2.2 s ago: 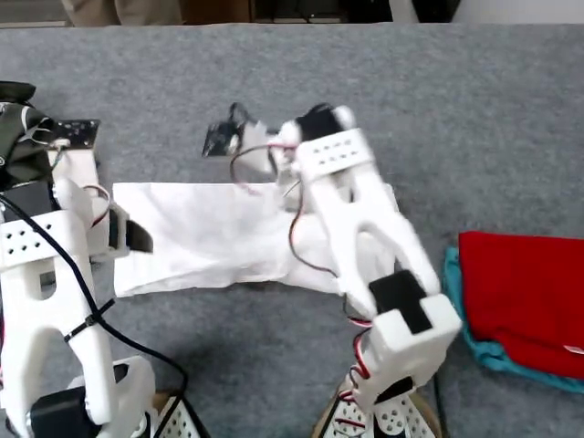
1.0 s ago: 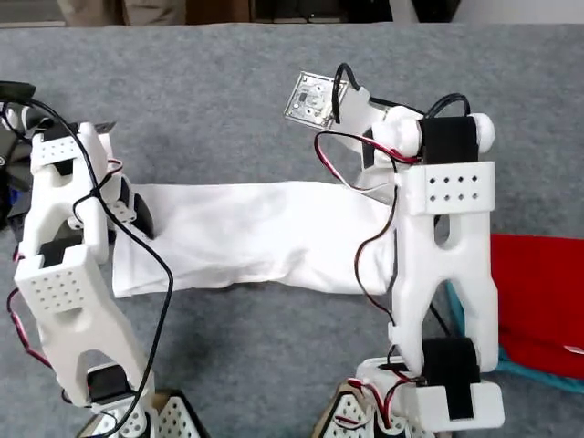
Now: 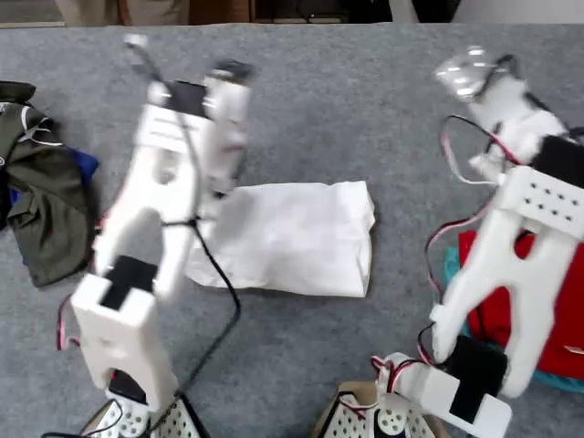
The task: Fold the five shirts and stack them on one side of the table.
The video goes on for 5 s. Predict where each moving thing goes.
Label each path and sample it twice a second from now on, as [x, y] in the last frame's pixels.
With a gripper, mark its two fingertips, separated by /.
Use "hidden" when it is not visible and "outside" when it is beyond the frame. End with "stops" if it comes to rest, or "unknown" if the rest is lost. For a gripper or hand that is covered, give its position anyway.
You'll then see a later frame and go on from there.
white shirt: [278, 235] [298, 238] [310, 240] [312, 240] [309, 240] [300, 241] stops
left gripper: [223, 193]/[216, 193] [316, 206]/[310, 206] [377, 227]/[354, 221] [329, 187]/[306, 184] [285, 196]/[273, 195] [254, 192]/[245, 190] [250, 171]/[235, 170] [251, 148]/[230, 149] [255, 201]/[234, 199] [251, 249]/[233, 243] [240, 237]/[225, 233]
right gripper: [507, 179]/[498, 184] [549, 181]/[540, 187] [566, 183]/[557, 188] [526, 174]/[517, 180] [392, 198]/[383, 203] [334, 239]/[324, 245] [337, 240]/[327, 246] [349, 230]/[340, 236] [345, 216]/[336, 221] [345, 201]/[336, 205] [348, 211]/[339, 215]

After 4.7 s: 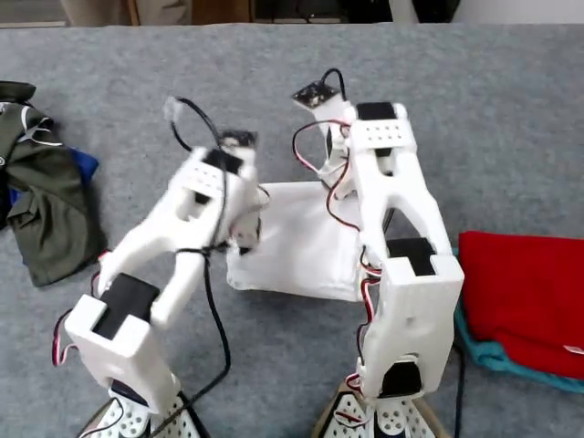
left gripper: [246, 253]/[230, 247] [236, 227]/[222, 223] [226, 202]/[215, 199] [216, 176]/[207, 175] [240, 185]/[231, 184] [230, 186]/[222, 185] [232, 168]/[221, 167] [239, 209]/[230, 207] [241, 201]/[227, 198] [257, 214]/[223, 208] [200, 250]/[162, 244]
right gripper: [349, 194]/[339, 199] [348, 221]/[339, 226] [347, 249]/[338, 254] [347, 276]/[338, 281] [344, 287]/[335, 293] [342, 279]/[333, 285] [345, 275]/[336, 280] [345, 276]/[336, 281] [356, 270]/[342, 275] [397, 229]/[362, 230] [378, 224]/[342, 222]

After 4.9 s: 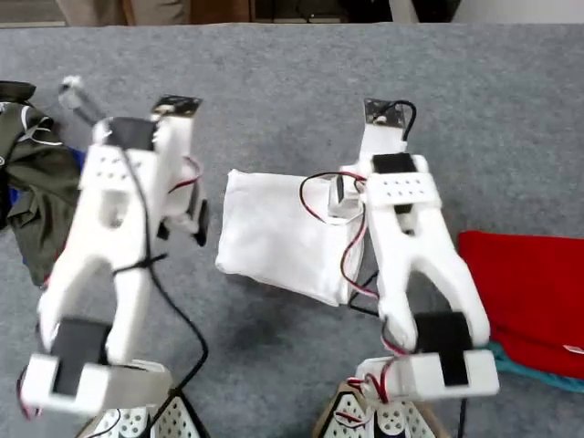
white shirt: [294, 237] [294, 237] [301, 235] [319, 196] [325, 172] [325, 172] [325, 172] [325, 172] [325, 172] [325, 172] [328, 162]
left gripper: [202, 245]/[164, 239] [193, 269]/[153, 263] [189, 264]/[146, 257] [184, 278]/[143, 274] [182, 284]/[141, 280] [182, 284]/[141, 281] [180, 286]/[139, 282] [174, 283]/[132, 283] [173, 283]/[132, 283] [173, 284]/[132, 284] [174, 290]/[133, 287]
right gripper: [379, 223]/[342, 221] [374, 232]/[339, 226] [352, 226]/[343, 224] [366, 181]/[357, 180] [367, 150]/[356, 151] [381, 144]/[358, 144] [392, 184]/[367, 175] [370, 199]/[345, 181] [368, 198]/[346, 182] [365, 194]/[347, 181] [363, 183]/[355, 176]

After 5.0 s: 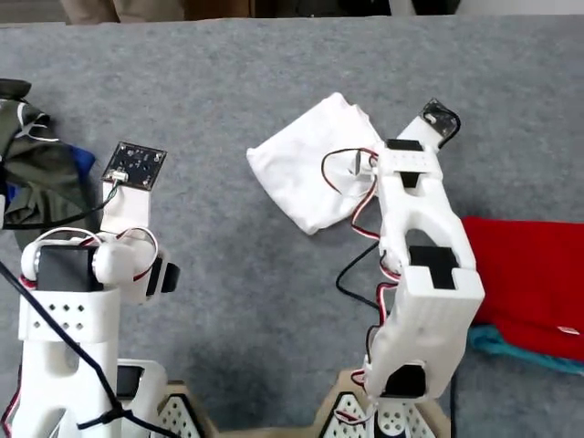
white shirt: [328, 162] [325, 162] [396, 174] [475, 208] [539, 272] stops
left gripper: [174, 290]/[133, 287] [174, 290]/[133, 287] [174, 292]/[133, 288] [174, 293]/[133, 289] [174, 293]/[133, 289] [174, 293]/[133, 289] [173, 286]/[132, 285] [189, 205]/[155, 209] [201, 172]/[172, 176] [211, 170]/[184, 172] [221, 168]/[196, 167]
right gripper: [363, 183]/[355, 176] [362, 176]/[356, 170] [433, 173]/[427, 167] [514, 198]/[510, 191] [582, 265]/[582, 257] [582, 277]/[582, 259] [582, 265]/[582, 242] [463, 177]/[443, 169] [419, 144]/[392, 144] [424, 148]/[400, 150] [430, 152]/[407, 156]

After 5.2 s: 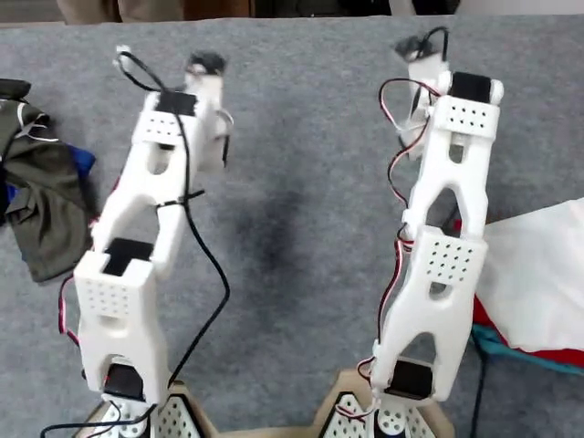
dark green printed shirt: [35, 183] [35, 183] [33, 190] [33, 190] [33, 190] [29, 196] [91, 163] [191, 151] [269, 169] stops
left gripper: [224, 167]/[201, 165] [208, 156]/[188, 157] [197, 169]/[179, 168] [189, 131]/[162, 133] [18, 187]/[0, 205] [3, 177]/[0, 183] [76, 119]/[71, 123] [189, 110]/[172, 111] [236, 153]/[195, 159] [145, 187]/[90, 208] [68, 262]/[20, 302]
right gripper: [433, 153]/[411, 158] [412, 146]/[396, 151] [418, 147]/[402, 153] [436, 132]/[421, 138] [420, 105]/[401, 112] [401, 119]/[382, 125] [407, 139]/[388, 145] [435, 166]/[411, 170] [432, 176]/[398, 183] [353, 169]/[314, 185] [300, 171]/[270, 189]

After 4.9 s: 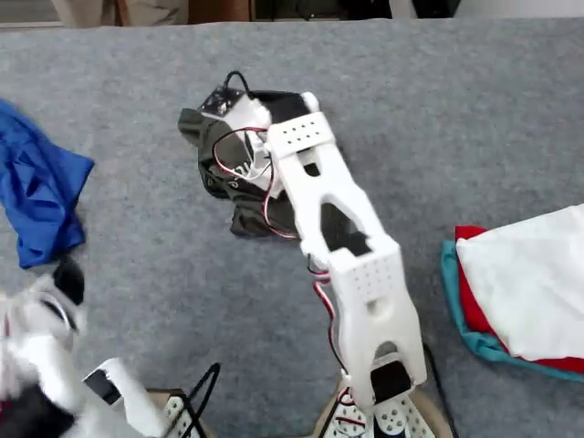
dark green printed shirt: [269, 169] [266, 168] [256, 148] [282, 234] [295, 255] [295, 255] [295, 255] [284, 241] [234, 189] [236, 225] [278, 297]
left gripper: [73, 259]/[23, 297] [50, 271]/[8, 322] [49, 260]/[8, 314] [102, 241]/[39, 288] [117, 246]/[53, 284] [159, 237]/[114, 261] [200, 229]/[176, 237] [229, 199]/[220, 197] [210, 136]/[200, 137] [209, 162]/[170, 169] [219, 187]/[137, 201]
right gripper: [306, 173]/[271, 194] [278, 160]/[265, 168] [259, 101]/[250, 109] [336, 104]/[305, 135] [446, 76]/[333, 188] [484, 75]/[363, 169] [522, 75]/[394, 150] [553, 74]/[418, 135] [554, 74]/[418, 134] [551, 78]/[417, 137] [549, 80]/[415, 141]

